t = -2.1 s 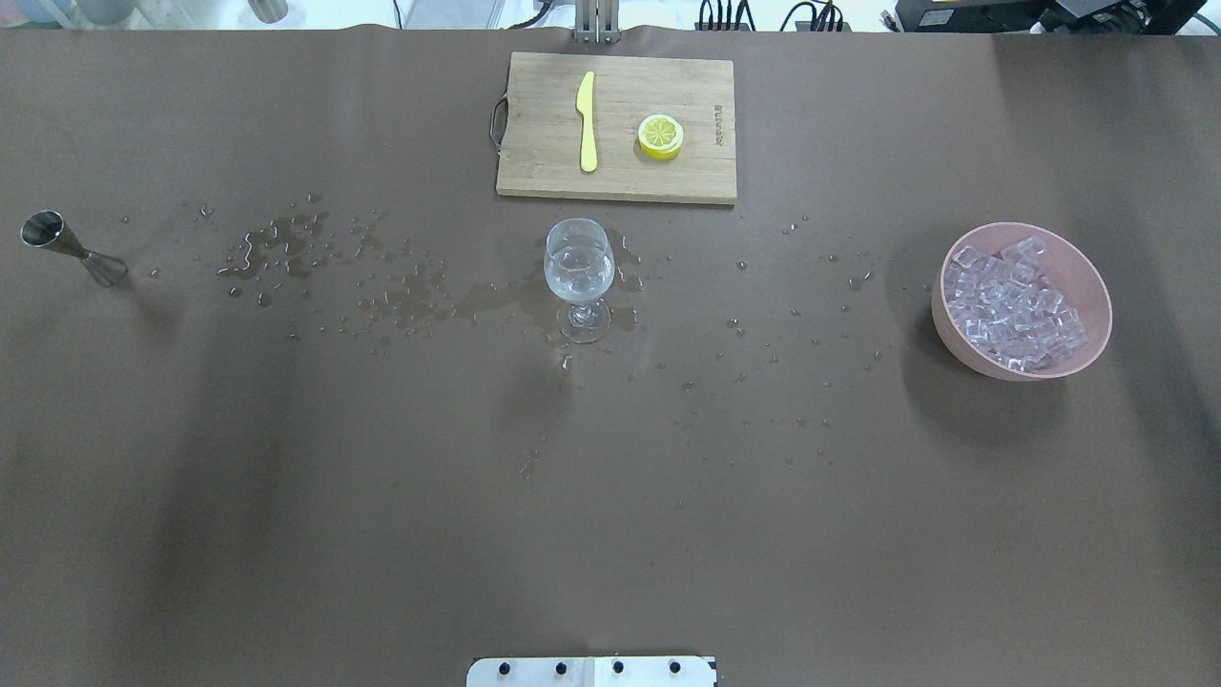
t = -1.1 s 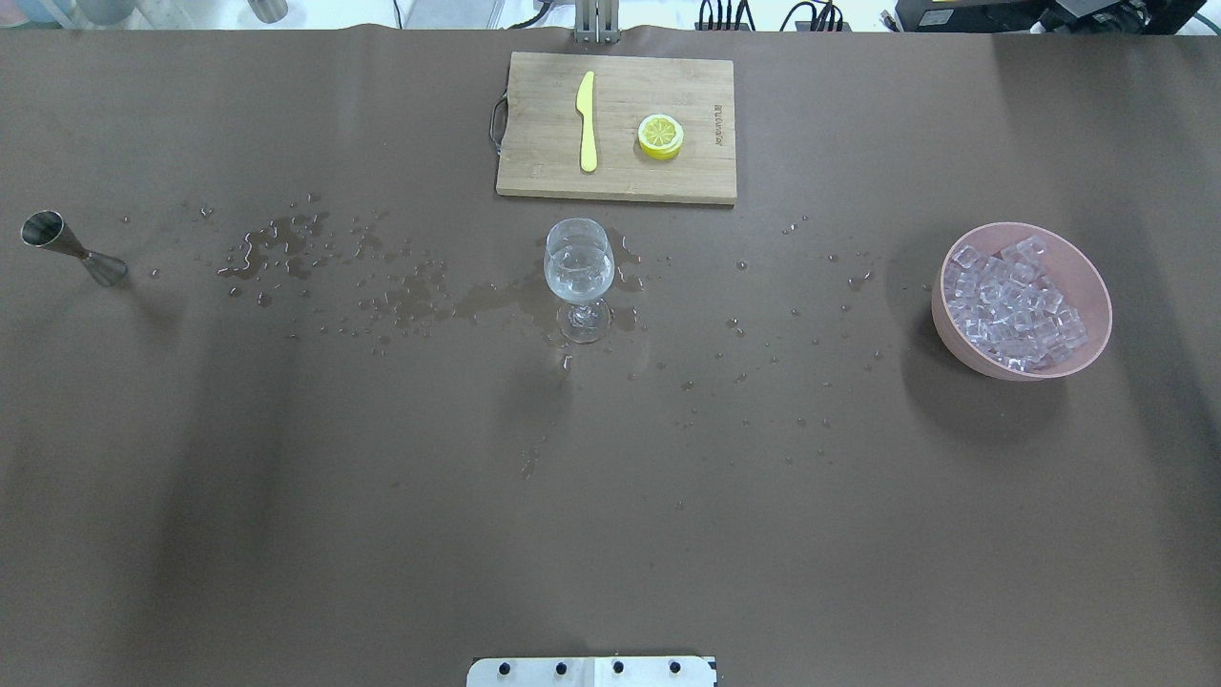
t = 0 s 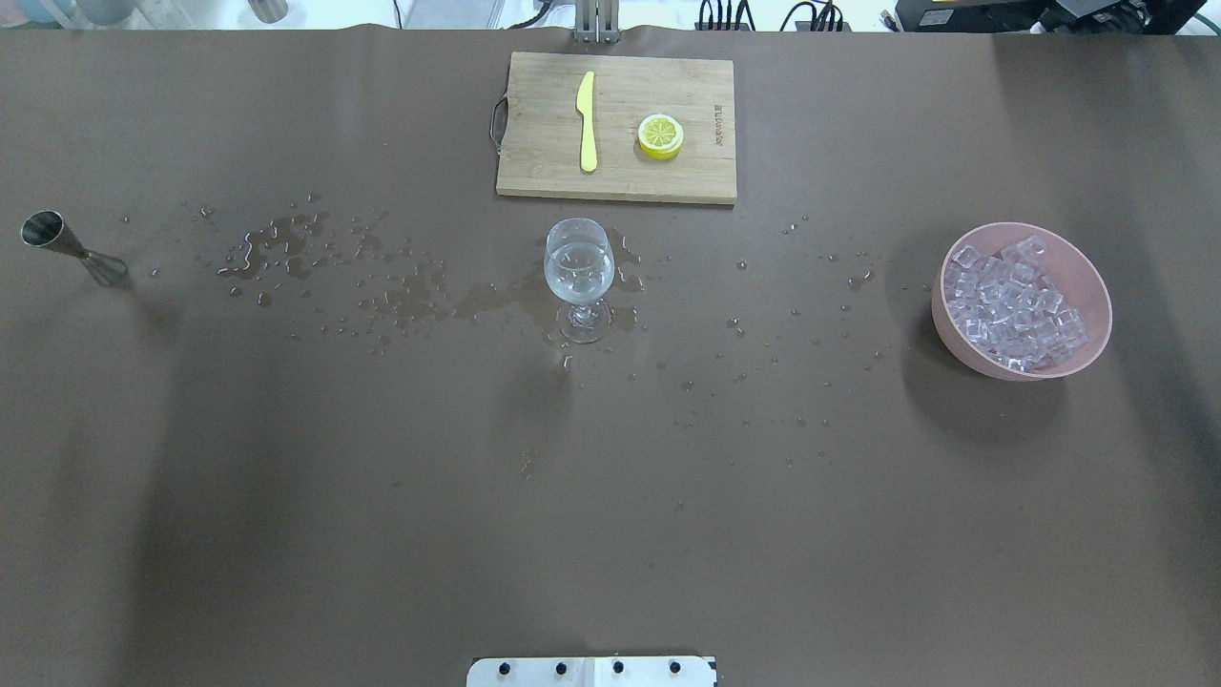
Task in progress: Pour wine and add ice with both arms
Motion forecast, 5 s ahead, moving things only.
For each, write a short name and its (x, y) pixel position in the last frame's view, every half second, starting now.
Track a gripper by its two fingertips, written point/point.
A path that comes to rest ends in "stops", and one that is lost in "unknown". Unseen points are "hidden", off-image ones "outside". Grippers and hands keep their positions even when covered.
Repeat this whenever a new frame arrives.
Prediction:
robot's left gripper: outside outside outside outside outside/(40, 270) (5, 261)/(69, 274) (55, 255)/(118, 266) (69, 249)/(132, 261) (55, 241)/(121, 253) (58, 237)/(113, 244) (95, 231)/(114, 234)

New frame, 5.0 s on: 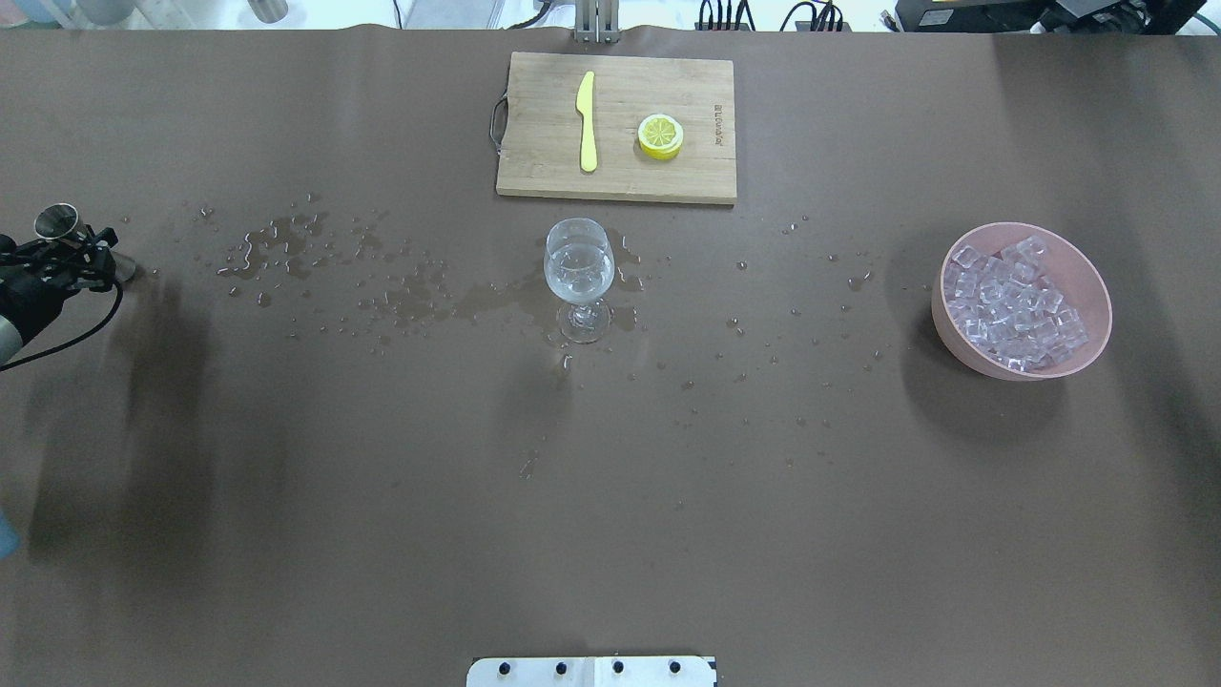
steel jigger: (86, 242) (151, 198) (248, 155) (393, 148) (461, 173) (485, 190) (497, 198) (508, 205) stops
robot's left gripper: (95, 231)/(114, 234) (162, 206)/(179, 210) (249, 135)/(271, 139) (391, 141)/(415, 147) (471, 168)/(494, 179) (489, 170)/(509, 186) (503, 184)/(520, 202) (505, 187)/(517, 207) (504, 184)/(510, 207) stops

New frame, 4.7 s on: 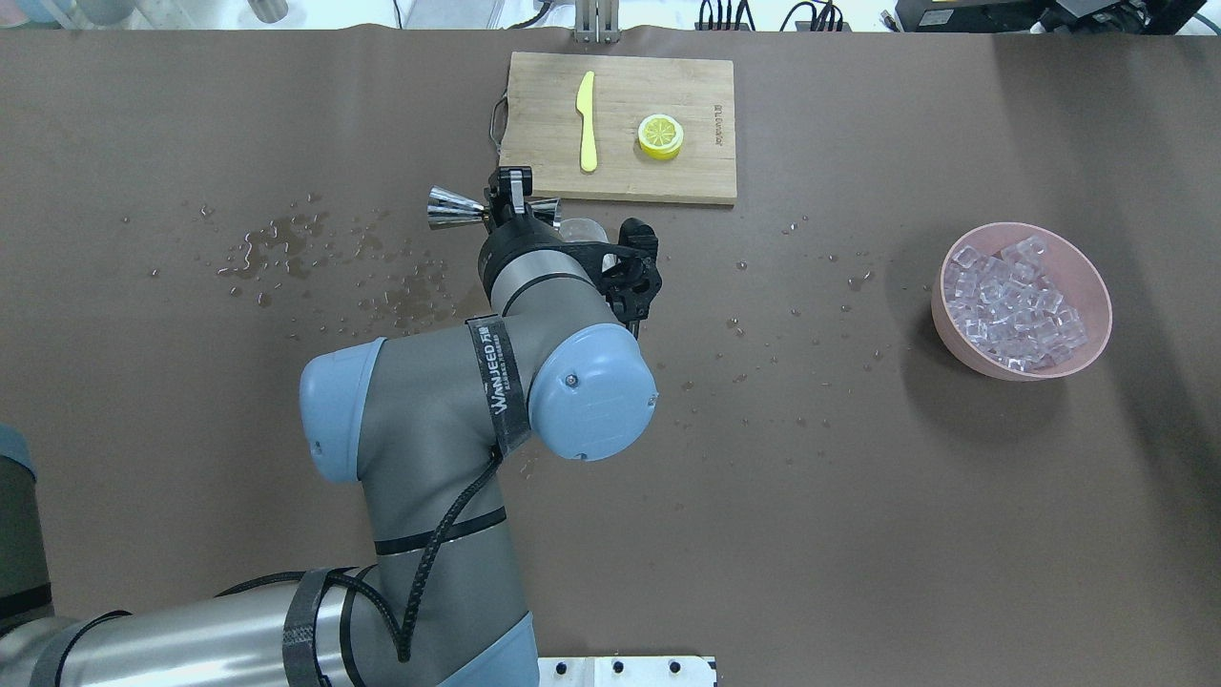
steel jigger: (494, 210) (492, 209) (406, 213) (290, 223) (161, 222) (89, 215) (86, 219) (102, 223) stops
robot's left gripper: (495, 192)/(495, 216) (497, 187)/(503, 210) (399, 184)/(419, 201) (279, 215)/(302, 224) (163, 218)/(182, 223) (98, 210)/(117, 213) (97, 216)/(116, 219) (86, 214)/(130, 221) (37, 190)/(99, 200) outside/(11, 137) outside
robot's right gripper: outside outside outside outside outside outside (1218, 201)/outside (1214, 199)/outside (1214, 199)/outside (1204, 197)/outside (1115, 222)/(1172, 210)

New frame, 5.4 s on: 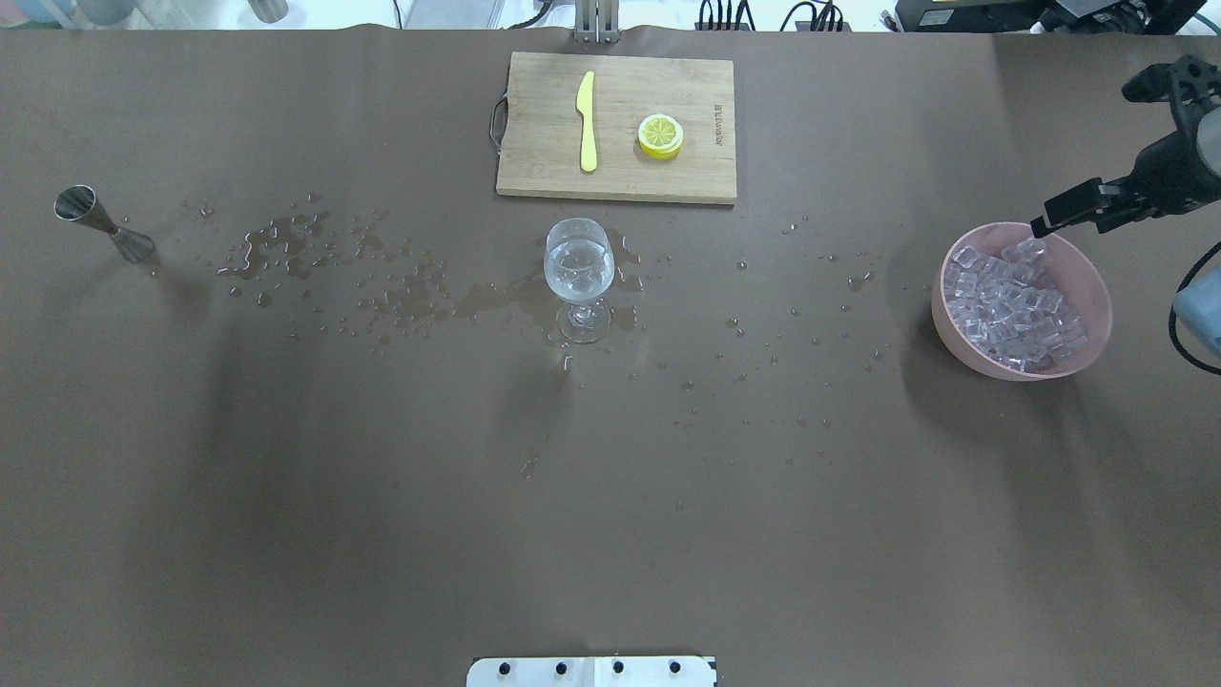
clear ice cube: (1000, 319) (1000, 319) (1000, 319) (1000, 319) (1000, 319) (1000, 319) (1002, 301) (949, 259) (797, 210) (621, 193) (562, 188)
robot's right gripper: (1037, 232)/(1097, 226) (980, 277)/(1034, 268) (972, 315)/(1017, 301) (993, 316)/(1036, 296) (985, 318)/(1026, 298) (982, 324)/(1019, 304) (993, 318)/(1008, 310) (956, 242)/(974, 236) (781, 224)/(803, 221) (587, 196)/(611, 198) (544, 198)/(568, 201)

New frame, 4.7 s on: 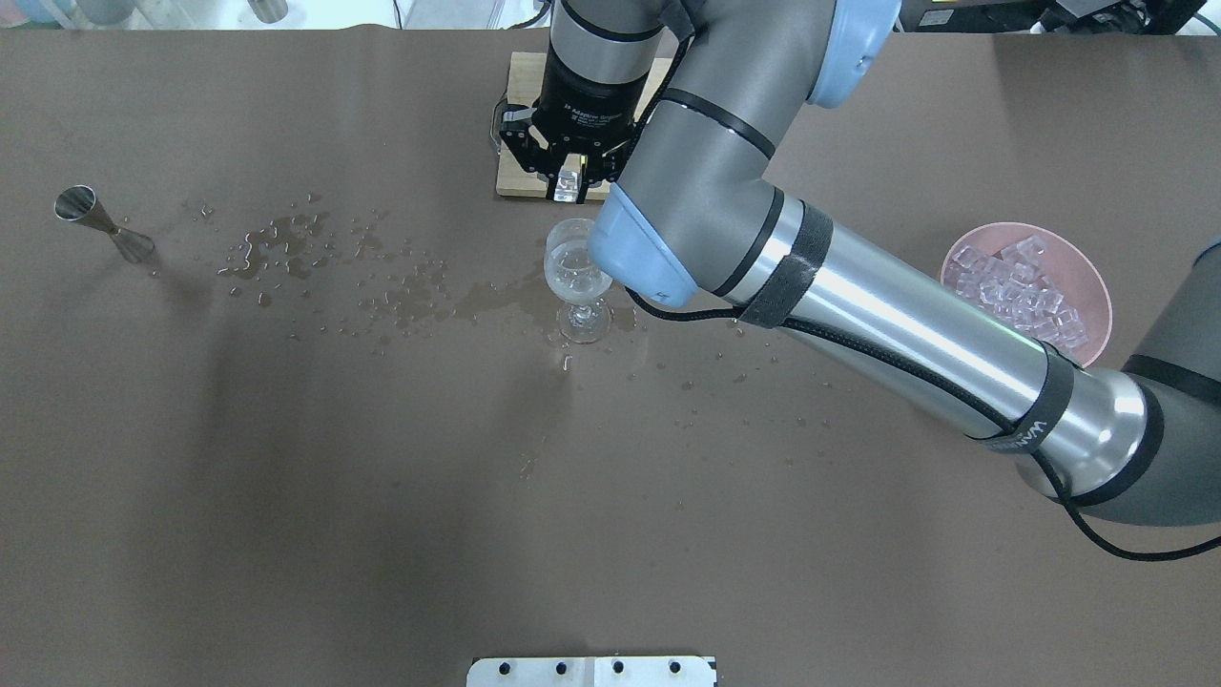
clear ice cube: (567, 187) (562, 191) (575, 213) (578, 258) stops
robot's right gripper: (554, 195)/(578, 198) (547, 200)/(571, 203) (559, 212)/(583, 214) (532, 217)/(602, 224) (664, 202)/(746, 208) (935, 194)/(1006, 185) (1104, 214)/(1173, 191) outside outside outside outside

